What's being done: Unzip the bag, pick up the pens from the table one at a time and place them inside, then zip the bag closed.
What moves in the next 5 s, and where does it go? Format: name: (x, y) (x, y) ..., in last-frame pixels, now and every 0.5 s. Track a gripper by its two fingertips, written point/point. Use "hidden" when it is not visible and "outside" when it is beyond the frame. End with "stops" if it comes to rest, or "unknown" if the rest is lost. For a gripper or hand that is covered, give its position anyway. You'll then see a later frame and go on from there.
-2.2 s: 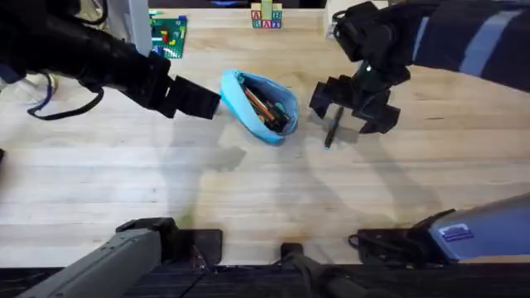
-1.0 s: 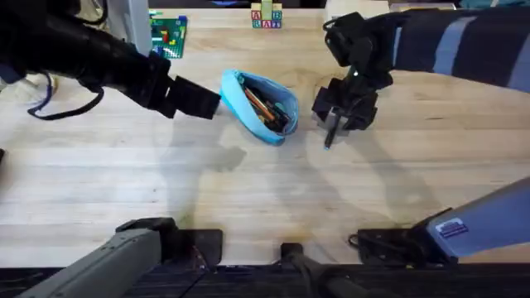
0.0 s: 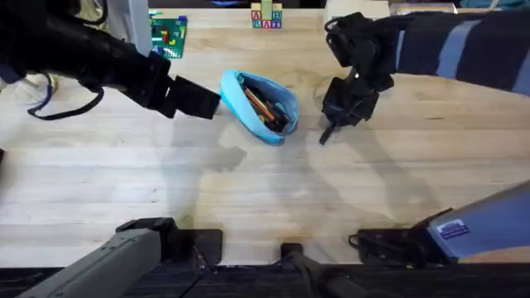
black pen: (336, 120) (336, 99) (336, 79) (306, 71) (281, 75) (270, 88) (268, 95) (267, 99) stops
robot's right gripper: (337, 120)/(337, 120) (338, 107)/(338, 107) (338, 68)/(338, 68) (298, 66)/(298, 66) (276, 75)/(277, 75) (264, 85)/(264, 85) (263, 98)/(264, 98) (254, 110)/(272, 87) (250, 109)/(275, 81) (245, 71)/(286, 53) (258, 68)/(300, 80)

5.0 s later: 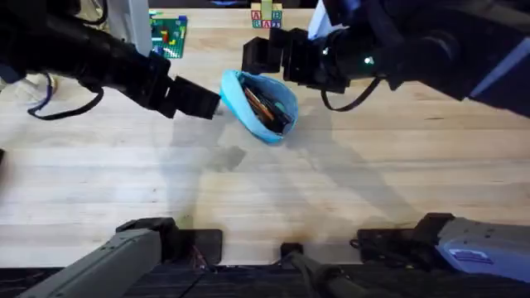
robot's right gripper: (257, 68)/(300, 78) (256, 62)/(293, 92) (252, 69)/(285, 99) (237, 60)/(267, 91) (227, 60)/(255, 91) (222, 60)/(248, 90) (217, 49)/(242, 81) (213, 44)/(241, 75) (207, 9)/(239, 46) outside/(242, 21) outside/(246, 6)

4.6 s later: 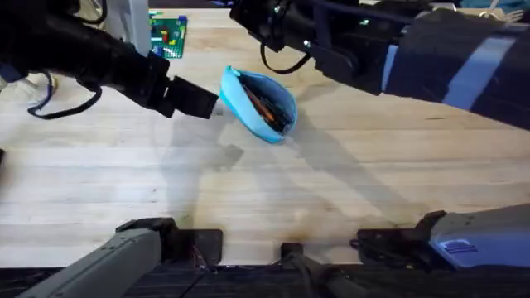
robot's left gripper: (176, 84)/(212, 102) (176, 84)/(212, 103) (176, 85)/(212, 103) (176, 84)/(212, 105) (180, 78)/(207, 111) (186, 77)/(202, 116) (188, 73)/(202, 111) (185, 63)/(200, 103) (185, 66)/(197, 99) (182, 51)/(186, 84) (185, 45)/(190, 79)
robot's right gripper: outside/(243, 17) outside/(248, 7) outside/(260, 9) (223, 35)/(269, 27) (227, 43)/(269, 21) (230, 50)/(269, 23) (231, 52)/(270, 24) (231, 52)/(270, 24) (233, 55)/(268, 20) (233, 61)/(262, 19) (230, 66)/(257, 22)

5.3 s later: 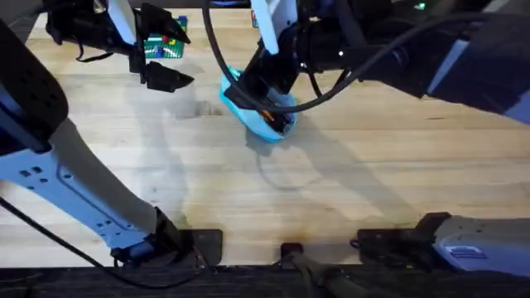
robot's right gripper: (230, 82)/(256, 43) (225, 81)/(252, 40) (224, 72)/(253, 30) (207, 71)/(234, 28) (204, 77)/(230, 37) (212, 80)/(238, 49) (214, 79)/(242, 54) (214, 81)/(239, 61) (217, 77)/(236, 62) (219, 74)/(234, 63) (219, 71)/(231, 62)

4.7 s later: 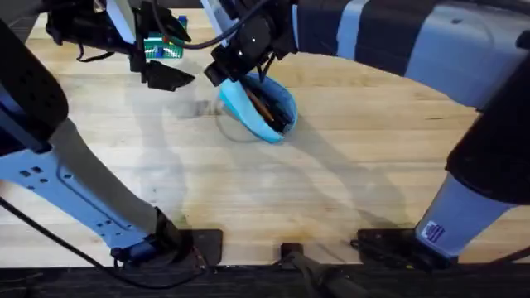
robot's left gripper: (190, 39)/(195, 73) (190, 39)/(195, 73) (190, 39)/(195, 74) (190, 40)/(195, 74) (190, 40)/(195, 74) (190, 40)/(195, 74) (190, 40)/(195, 74) (191, 42)/(196, 75) (192, 41)/(198, 74) (216, 47)/(218, 79) (224, 45)/(225, 79)
robot's right gripper: (220, 74)/(233, 63) (220, 72)/(231, 64) (221, 72)/(231, 64) (223, 74)/(230, 68) (223, 71)/(228, 67) (225, 68)/(226, 68) (225, 65)/(225, 65) stops

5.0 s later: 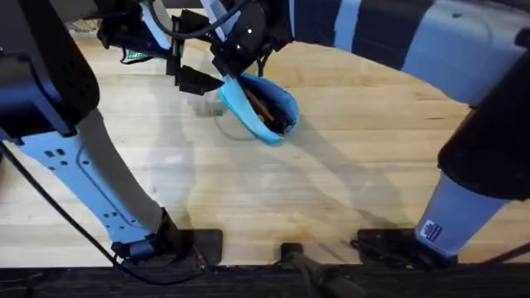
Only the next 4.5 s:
robot's left gripper: (224, 45)/(225, 79) (229, 55)/(230, 85) (229, 55)/(230, 84) (229, 55)/(230, 84) (229, 61)/(230, 78) (230, 69)/(230, 70) (231, 70)/(231, 70) (236, 70)/(236, 70) (231, 71)/(231, 71) (231, 71)/(231, 71)
robot's right gripper: (229, 64)/(229, 64) (229, 64)/(229, 64) (229, 63)/(229, 63) (229, 63)/(229, 63) (229, 63)/(229, 63) (230, 63)/(230, 63) (233, 66)/(233, 66) (243, 71)/(243, 71) (262, 84)/(262, 84) (272, 93)/(272, 93)

